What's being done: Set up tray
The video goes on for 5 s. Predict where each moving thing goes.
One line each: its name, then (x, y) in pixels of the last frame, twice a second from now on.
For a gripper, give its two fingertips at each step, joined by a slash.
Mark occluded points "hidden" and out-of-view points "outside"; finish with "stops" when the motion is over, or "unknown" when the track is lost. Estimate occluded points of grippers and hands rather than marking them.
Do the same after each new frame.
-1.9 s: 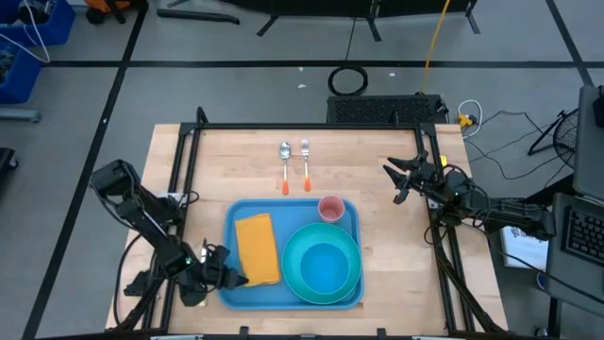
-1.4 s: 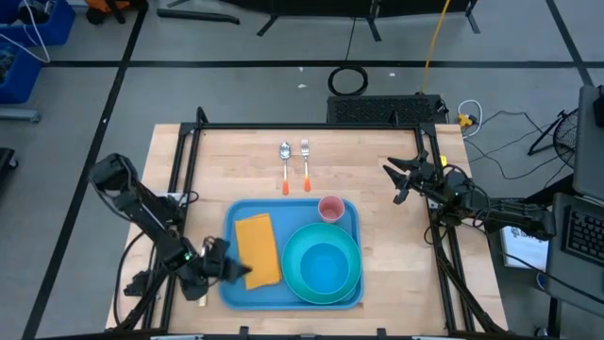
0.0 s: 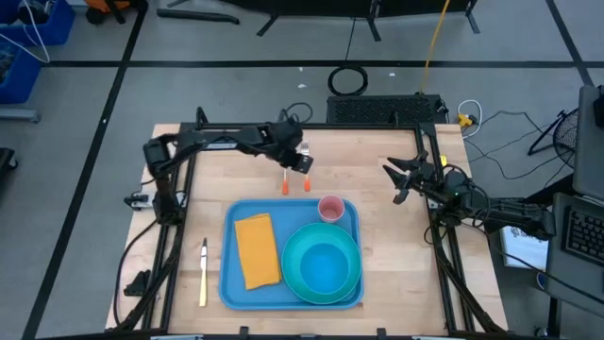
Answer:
robot's left gripper: (300, 164)/(304, 165) (301, 163)/(309, 165) (300, 162)/(308, 164) (310, 164)/(317, 167) (307, 160)/(309, 170) (292, 163)/(294, 173) (289, 157)/(291, 166) (287, 157)/(289, 166) stops
robot's right gripper: (383, 168)/(386, 161) (383, 168)/(386, 161) (383, 168)/(387, 161) (383, 168)/(387, 161) (383, 167)/(387, 161) (398, 155)/(398, 151) (389, 158)/(391, 155) (379, 146)/(383, 143) (321, 143)/(322, 141) (306, 154)/(306, 154) (307, 168)/(307, 168)

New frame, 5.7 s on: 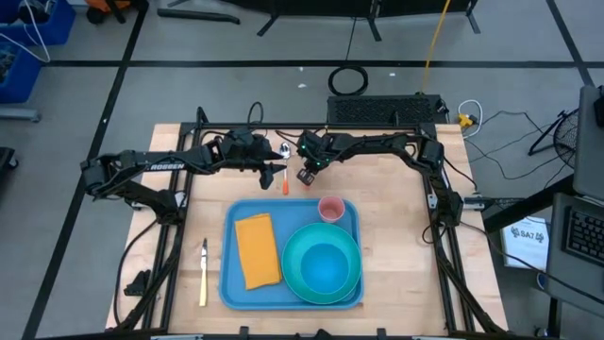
orange-handled fork: (306, 165) (306, 165) (305, 165) (300, 166) (298, 166) (298, 166) (298, 166) (298, 166) (297, 166) (298, 166) (287, 183)
orange-handled spoon: (285, 168) (285, 168) (285, 168) (285, 168) (285, 168) (285, 168) (285, 168) (285, 168) (285, 168) (274, 161) (272, 159)
robot's left gripper: (283, 157)/(286, 166) (283, 157)/(286, 166) (283, 157)/(286, 166) (283, 157)/(286, 166) (281, 161)/(285, 169) (292, 163)/(297, 168) (293, 159)/(300, 164) (293, 164)/(300, 168) (293, 166)/(301, 170) (297, 169)/(297, 169) (301, 167)/(301, 167)
robot's right gripper: (309, 166)/(310, 166) (304, 168)/(304, 168) (310, 167)/(310, 167) (300, 171)/(300, 171) (298, 162)/(298, 162) (305, 151)/(305, 149) (350, 150)/(351, 145) (358, 153)/(359, 147) stops

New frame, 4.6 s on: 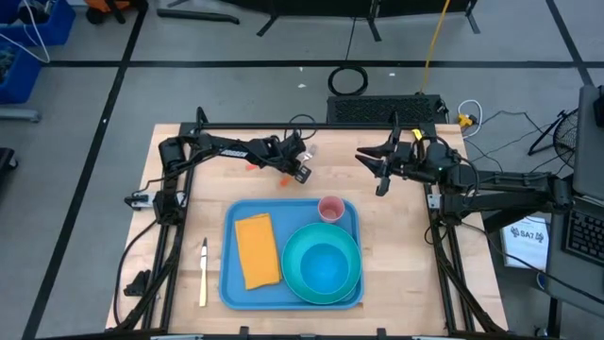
orange-handled fork: (298, 166) (285, 187) (271, 208) (258, 229) (256, 245) (254, 252) (256, 255) stops
robot's left gripper: (298, 169)/(298, 169) (300, 165)/(300, 165) (269, 197)/(269, 198) (259, 232)/(259, 232) (257, 252)/(257, 252) (258, 257)/(258, 257) (257, 258)/(259, 258) (253, 250)/(256, 251) (244, 232)/(248, 234) (242, 225)/(249, 227) (249, 226)/(256, 229)

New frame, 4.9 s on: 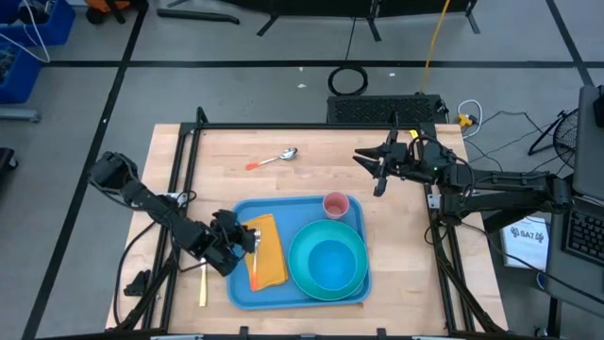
robot's left gripper: (248, 227)/(256, 230) (250, 225)/(257, 228) (252, 228)/(259, 231) (256, 226)/(256, 226) (253, 232)/(253, 232) (252, 230)/(252, 230) (248, 230)/(248, 230) (246, 231)/(246, 231) (244, 229)/(248, 230) (235, 207)/(240, 210) (239, 167)/(243, 170)

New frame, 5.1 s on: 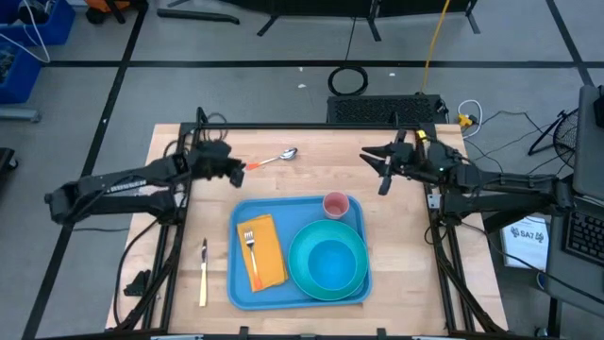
orange-handled spoon: (272, 159) (272, 159) (272, 159) (272, 159) (273, 160) (280, 165) (274, 197) (268, 231) (269, 251) (267, 254) (265, 255)
robot's left gripper: (242, 161)/(246, 164) (259, 151)/(262, 155) (273, 152)/(275, 157) (268, 157)/(270, 162) (269, 164)/(269, 164) (280, 158)/(280, 158) (275, 203)/(275, 203) (277, 242)/(277, 242) (272, 258)/(272, 258) (270, 258)/(271, 258) (264, 260)/(265, 260)
robot's right gripper: (360, 153)/(362, 148) (381, 155)/(382, 150) (381, 157)/(383, 152) (381, 158)/(382, 153) (381, 158)/(382, 153) (381, 158)/(382, 153) (380, 158)/(382, 154) (381, 156)/(383, 152) (381, 157)/(383, 152) (380, 163)/(381, 158) (380, 163)/(381, 158)

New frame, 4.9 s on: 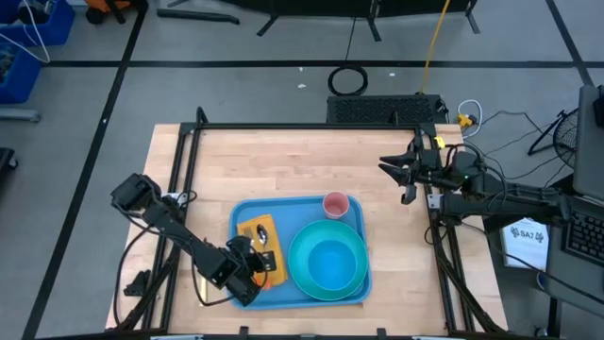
robot's left gripper: (266, 260)/(266, 260) (265, 258)/(265, 258) (264, 257)/(266, 257) (266, 252)/(269, 252) (269, 236)/(272, 236) (258, 226)/(261, 227) (256, 219)/(258, 220) (260, 215)/(263, 217) (265, 222)/(270, 227) stops

